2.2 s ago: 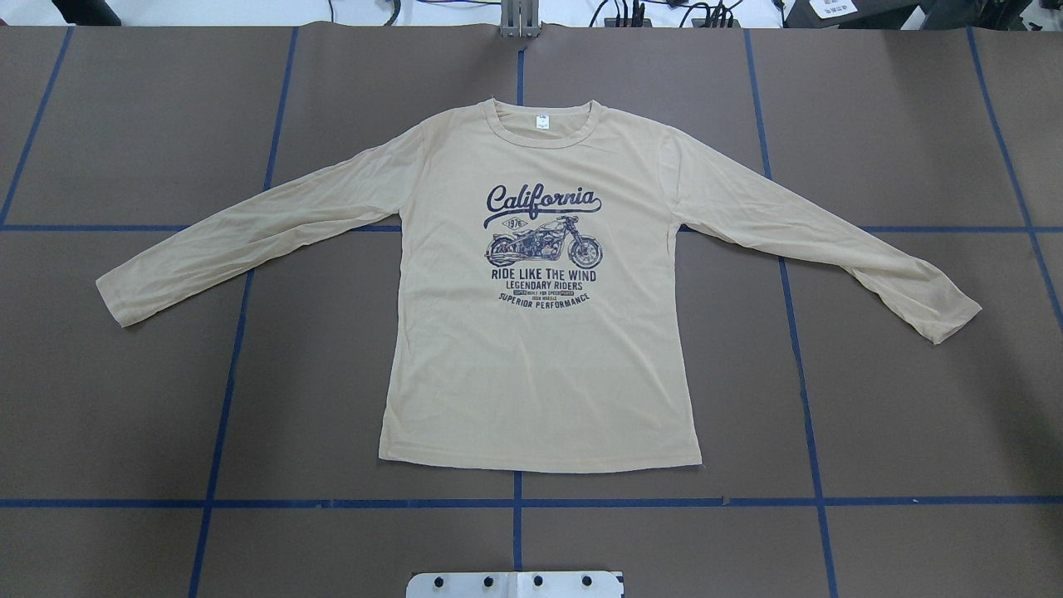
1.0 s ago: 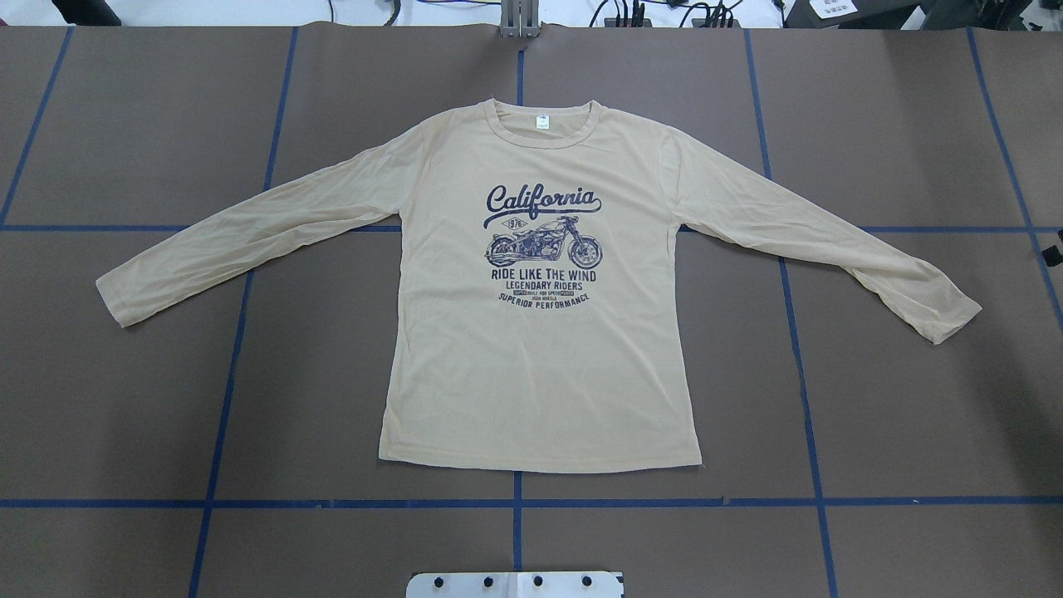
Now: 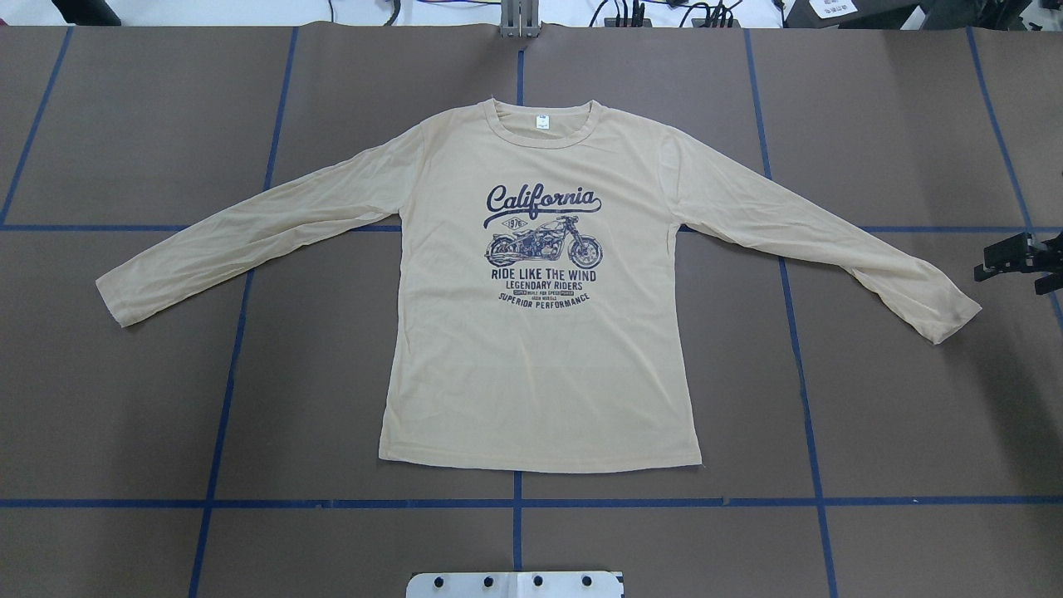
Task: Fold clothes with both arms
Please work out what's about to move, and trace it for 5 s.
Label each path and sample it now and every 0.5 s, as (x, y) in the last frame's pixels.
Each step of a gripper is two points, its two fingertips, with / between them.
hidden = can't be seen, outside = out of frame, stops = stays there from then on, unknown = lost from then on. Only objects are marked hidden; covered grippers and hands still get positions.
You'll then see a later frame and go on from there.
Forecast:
beige long-sleeve printed shirt: (540, 277) (540, 277) (540, 277) (540, 277) (540, 277) (537, 277) (518, 277) (503, 279) stops
robot's right gripper: (978, 276)/(1035, 288) (961, 285)/(1018, 300) (953, 294)/(1005, 306) (953, 300)/(992, 310) (970, 308)/(972, 309) (928, 268)/(929, 268) (733, 195)/(734, 195) (511, 173)/(512, 173) (403, 175)/(404, 175) (382, 180)/(385, 181) (349, 151)/(402, 177)

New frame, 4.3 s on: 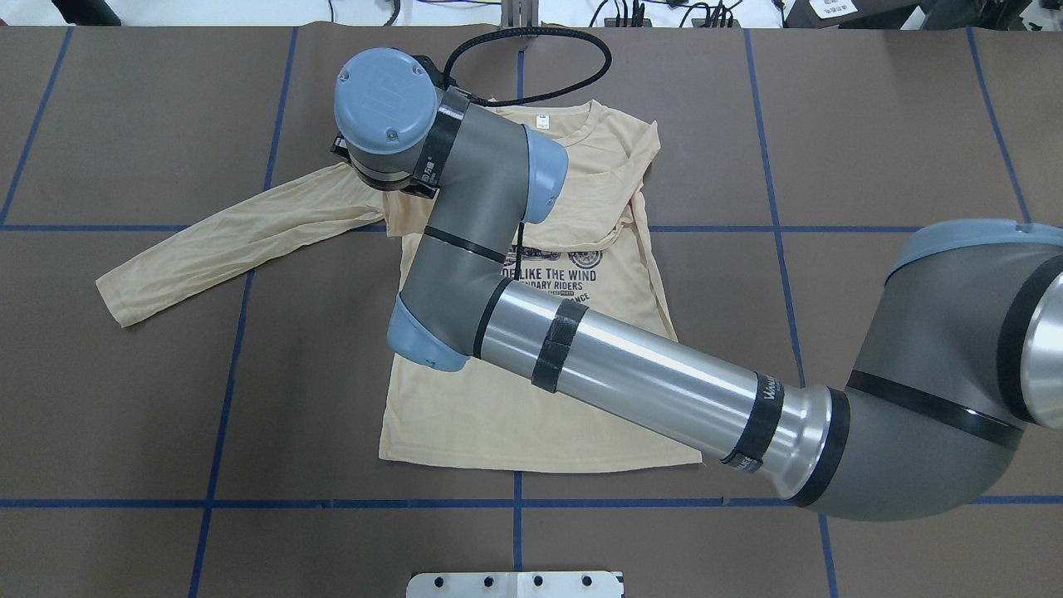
robot's left gripper: outside outside outside/(40, 226) (57, 266)/(95, 267) (83, 265)/(114, 266) (86, 268)/(114, 269) (87, 278)/(115, 279) (90, 282)/(117, 283) (90, 284)/(117, 284) (93, 284)/(114, 285) (104, 285)/(105, 285)
robot's right gripper: (388, 181)/(389, 182) (359, 165)/(393, 181) (392, 145)/(452, 179) (536, 165)/(593, 198) (592, 172)/(648, 204) (602, 176)/(658, 208) (610, 186)/(665, 217) stops

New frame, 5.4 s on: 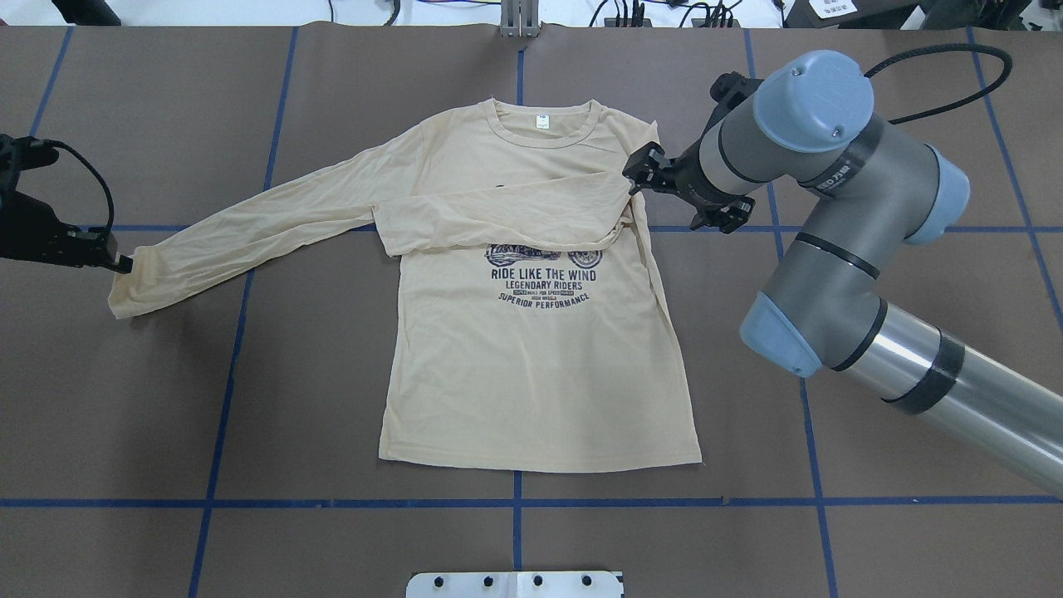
beige long-sleeve printed shirt: (498, 282) (510, 282) (524, 288) stops
robot's left gripper: (133, 266)/(134, 266) (285, 205)/(286, 204) (493, 137)/(494, 137) (613, 178)/(614, 178) (653, 223)/(654, 222) (646, 220)/(665, 205) (593, 228)/(640, 191) (468, 248)/(519, 221) (431, 243)/(482, 216) stops
robot's right gripper: (636, 192)/(692, 223) (714, 221)/(773, 242) (805, 227)/(868, 241) (831, 228)/(895, 240) (838, 227)/(902, 239) (836, 227)/(899, 240) (787, 255)/(848, 276) (698, 341)/(754, 376) (665, 398)/(713, 439) (667, 418)/(713, 458) (670, 435)/(715, 471)

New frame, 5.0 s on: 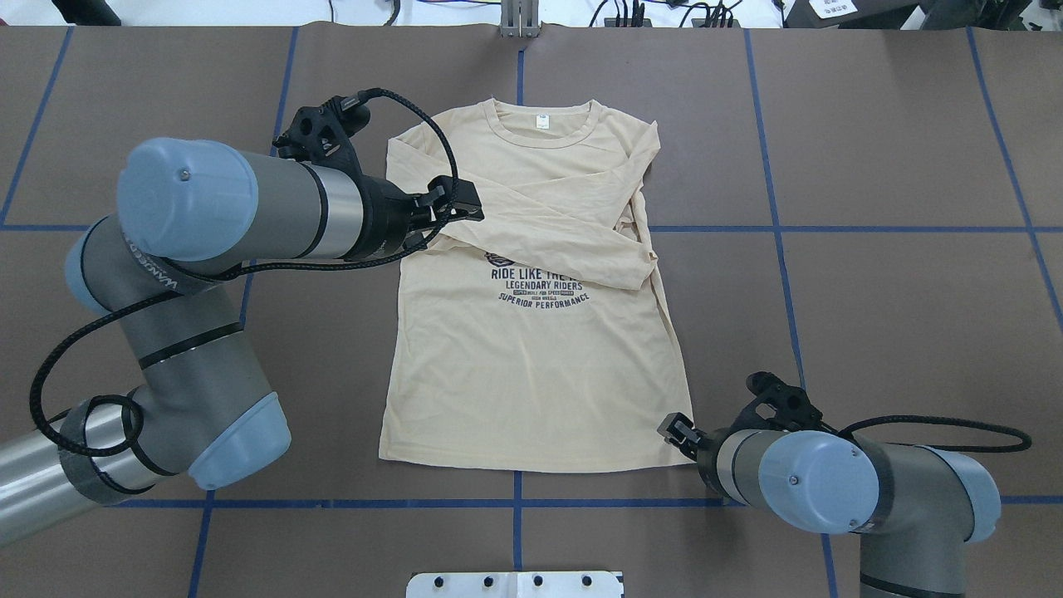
beige long-sleeve printed shirt: (531, 291) (532, 291) (534, 293) (539, 301) (540, 302) (540, 302) (540, 302) (540, 302) (540, 303) (541, 304) (543, 323)
robot's left gripper: (426, 240)/(478, 213) (425, 240)/(477, 213) (415, 260)/(468, 233) (375, 393)/(429, 368) (357, 468)/(402, 448) (368, 490)/(408, 473) (383, 483)/(420, 467) (385, 480)/(417, 467) (404, 470)/(405, 470) (408, 461)/(408, 461) (388, 498)/(388, 498)
robot's right gripper: (670, 435)/(715, 471) (685, 454)/(701, 467) (706, 468)/(706, 468) (713, 483)/(714, 483) (717, 483)/(717, 483) (719, 483)/(719, 483) (720, 483)/(720, 484) (721, 483)/(721, 483) (721, 483)/(721, 484) (719, 485)/(720, 486) (724, 516)/(725, 517)

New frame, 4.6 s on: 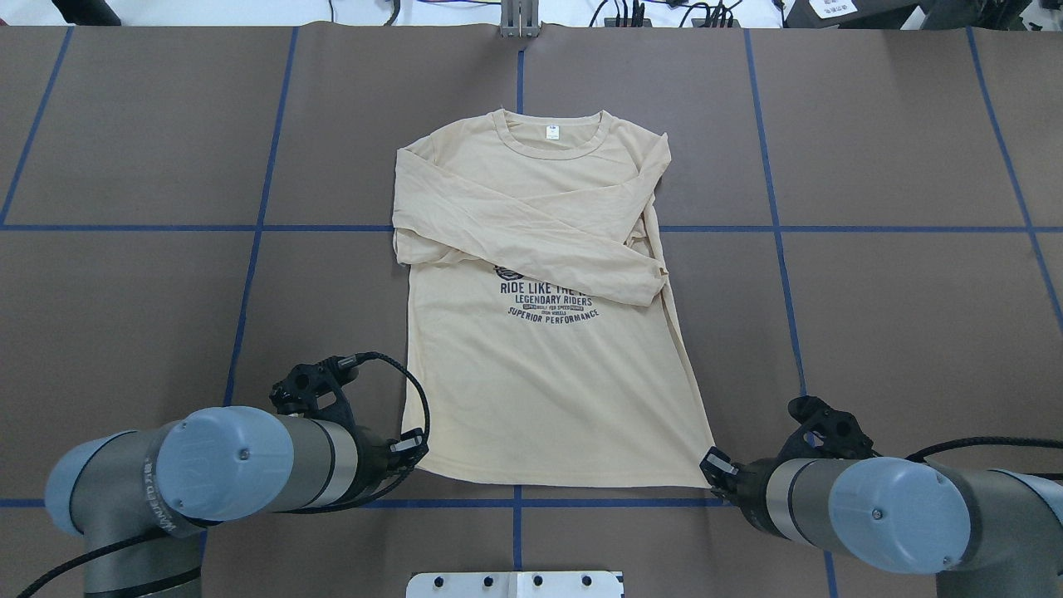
beige long-sleeve printed shirt: (541, 304) (543, 327) (545, 349) (543, 331) (543, 277) (540, 259) (539, 256) stops
robot's left gripper: (407, 463)/(407, 463) (384, 506)/(385, 506) (387, 526)/(387, 526) (401, 428)/(401, 428) (393, 261)/(394, 260) (387, 191)/(387, 191) (399, 184)/(399, 184) (400, 182)/(400, 182) (397, 181)/(405, 174) (378, 159)/(401, 139) (359, 160)/(385, 140)
robot's right gripper: (719, 488)/(719, 488) (726, 524)/(726, 525) (738, 551)/(738, 551) (723, 452)/(723, 453) (692, 266)/(693, 266) (686, 190)/(687, 190) (671, 177)/(672, 178) (673, 179)/(673, 179) (655, 164)/(669, 173) (654, 134)/(690, 160) (672, 199)/(707, 233)

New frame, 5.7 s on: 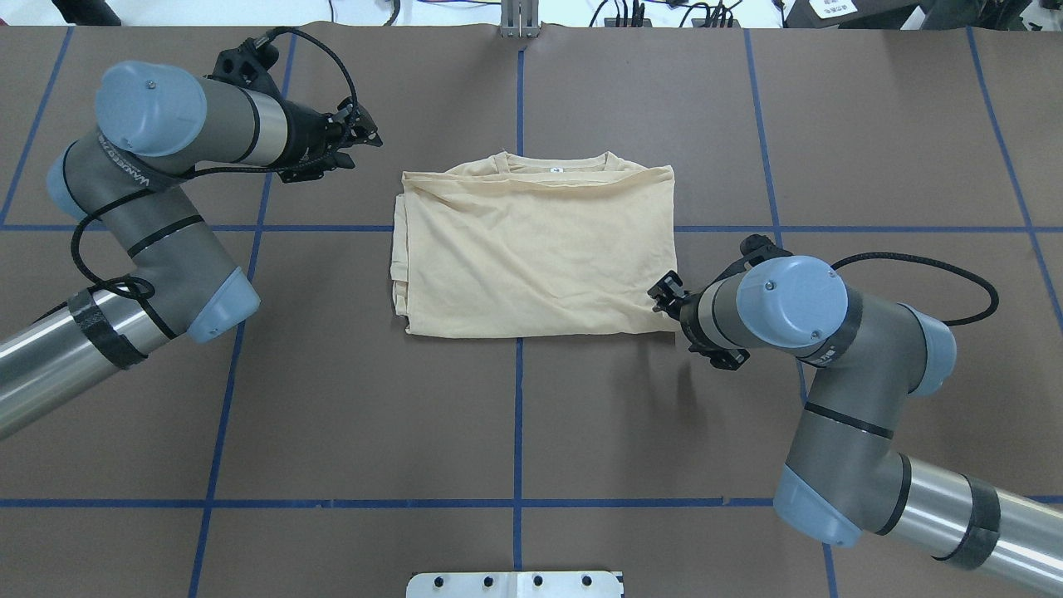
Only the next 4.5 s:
beige long-sleeve printed shirt: (538, 249) (538, 249) (538, 249) (543, 255) (583, 328) (620, 397) stops
robot's left gripper: (353, 162)/(378, 141) (342, 167)/(368, 148) (333, 168)/(358, 149) (332, 167)/(358, 148) (351, 165)/(377, 146) (369, 227)/(400, 204) (411, 333)/(446, 311) (429, 380)/(463, 361) (441, 382)/(469, 367) (457, 373)/(459, 371)
robot's right gripper: (660, 306)/(693, 342) (660, 314)/(689, 345) (667, 313)/(683, 330) (675, 325)/(676, 326) (693, 454)/(695, 455) (686, 556)/(696, 564) (680, 410)/(728, 459) (694, 304)/(745, 358) (701, 294)/(751, 346) (705, 291)/(755, 343)

